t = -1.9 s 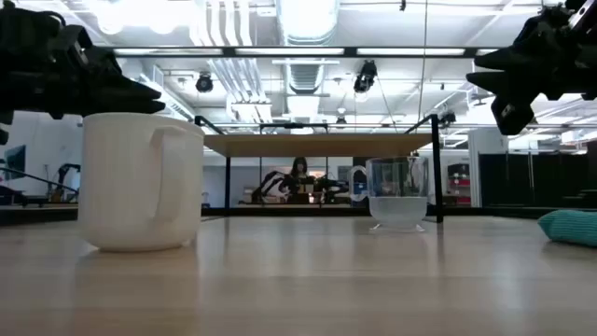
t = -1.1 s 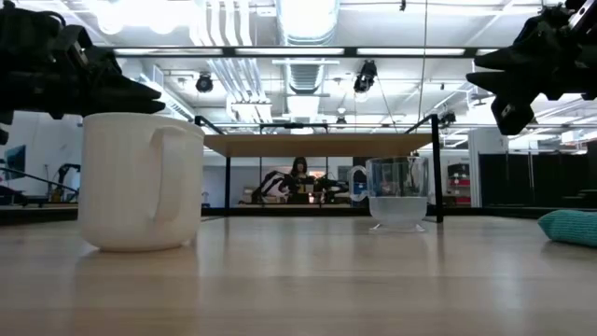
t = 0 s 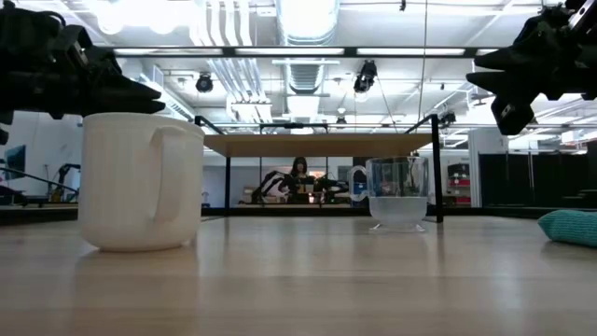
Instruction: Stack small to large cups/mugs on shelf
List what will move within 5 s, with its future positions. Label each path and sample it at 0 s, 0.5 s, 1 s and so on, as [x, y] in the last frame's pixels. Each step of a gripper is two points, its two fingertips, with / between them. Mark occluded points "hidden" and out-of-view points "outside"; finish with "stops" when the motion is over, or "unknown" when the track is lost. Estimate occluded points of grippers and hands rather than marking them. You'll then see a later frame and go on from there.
robot's left gripper: [161, 96]/[159, 87] [161, 96]/[159, 87] [161, 96]/[159, 87] [161, 96]/[159, 87] [161, 96]/[159, 87] [166, 80]/[164, 70] [177, 16]/[174, 4] [198, 9]/outside outside outside [371, 14]/[366, 6]
robot's right gripper: [475, 65]/[469, 77] [475, 64]/[469, 77] [472, 69]/[466, 78] [471, 67]/[466, 78] [469, 59]/[464, 71] [470, 52]/[464, 63] outside/[471, 9] outside outside outside outside

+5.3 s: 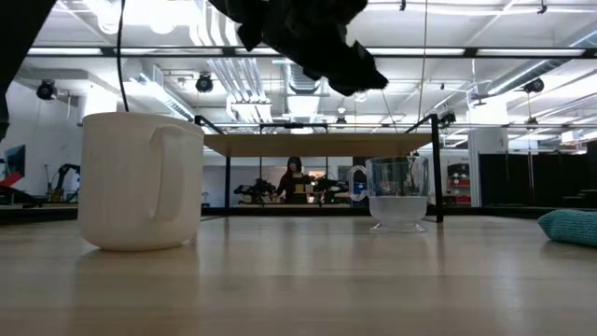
clear glass cup with handle: [396, 193] [396, 193] [396, 193] [396, 193] [396, 193] [394, 193] [387, 192] [367, 136] [315, 87] [265, 61] [252, 94]
robot's left gripper: [392, 60]/[387, 54] [419, 91]/[414, 88] [403, 121]/[400, 119] [395, 123]/[392, 120] [400, 131]/[396, 129] [397, 143]/[393, 141] [398, 149]/[398, 148] [374, 97]/[374, 97] [318, 0]/[318, 0] [275, 35]/[275, 35] [273, 73]/[273, 73]

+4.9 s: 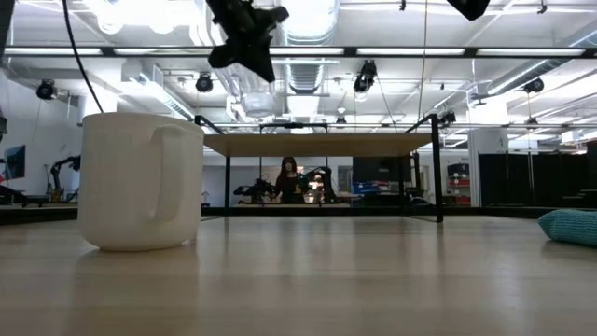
clear glass cup with handle: [252, 91] [253, 105] [253, 109] [253, 110] [253, 111] [255, 113] [257, 114] stops
robot's left gripper: [272, 68]/[272, 68] [273, 82]/[273, 82] [270, 87]/[270, 87] [270, 88]/[270, 88] [269, 90]/[269, 90] [273, 98]/[273, 98] [273, 96]/[273, 96] [274, 94]/[274, 94] [276, 92]/[276, 92] [274, 94]/[278, 92] [274, 63]/[278, 60]

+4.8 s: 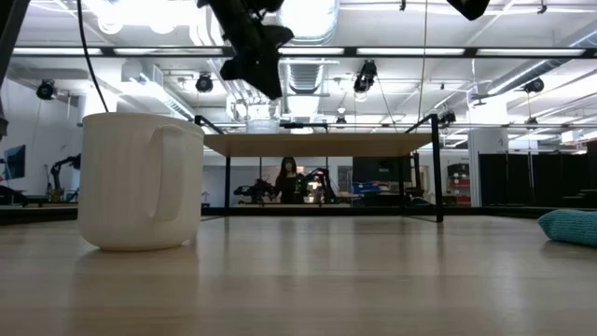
robot's left gripper: [275, 83]/[279, 81] [273, 17]/[275, 11] outside outside [203, 48]/[217, 40] [193, 75]/[208, 70] [216, 82]/[231, 76] [211, 90]/[226, 84] [193, 90]/[208, 84] [192, 98]/[207, 93] [197, 106]/[211, 100]

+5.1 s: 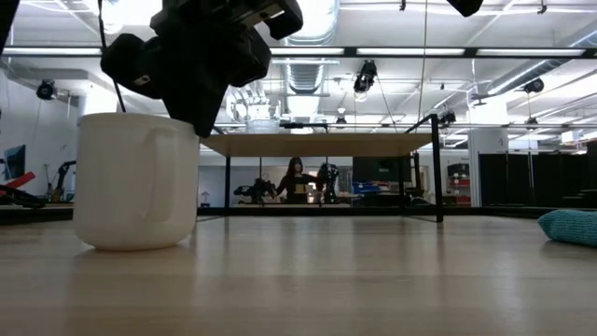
large white mug: [136, 181] [164, 181] [215, 114] [263, 76] [287, 65] [299, 71] [303, 84] [301, 96] [307, 97] stops
robot's left gripper: [200, 106]/[211, 102] [208, 98]/[208, 98] [238, 28]/[238, 28] outside [288, 14]/[288, 14] [295, 25]/[295, 25] [296, 51]/[296, 51] [297, 58]/[297, 58] [307, 56]/[307, 56] [307, 61]/[307, 61] [303, 74]/[303, 74]
robot's right gripper: outside outside outside outside outside outside outside outside [391, 30]/[394, 36] [350, 56]/[354, 60] [338, 87]/[341, 89]

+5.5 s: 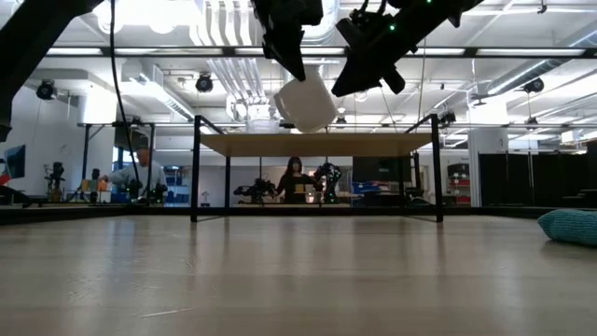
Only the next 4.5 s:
robot's left gripper: [302, 65]/[302, 65] [301, 66]/[301, 66] [302, 66]/[302, 66] [308, 65]/[308, 65] [312, 74]/[312, 74] [313, 76]/[313, 76] [311, 77]/[313, 75] [318, 67]/[321, 64] [323, 7]/[325, 3] outside
robot's right gripper: [333, 93]/[335, 94] [336, 97]/[336, 97] [332, 107]/[332, 107] [330, 111]/[330, 111] [331, 112]/[331, 112] [331, 112]/[331, 112] [331, 111]/[331, 111] [347, 99]/[347, 99] [378, 30]/[378, 30] outside

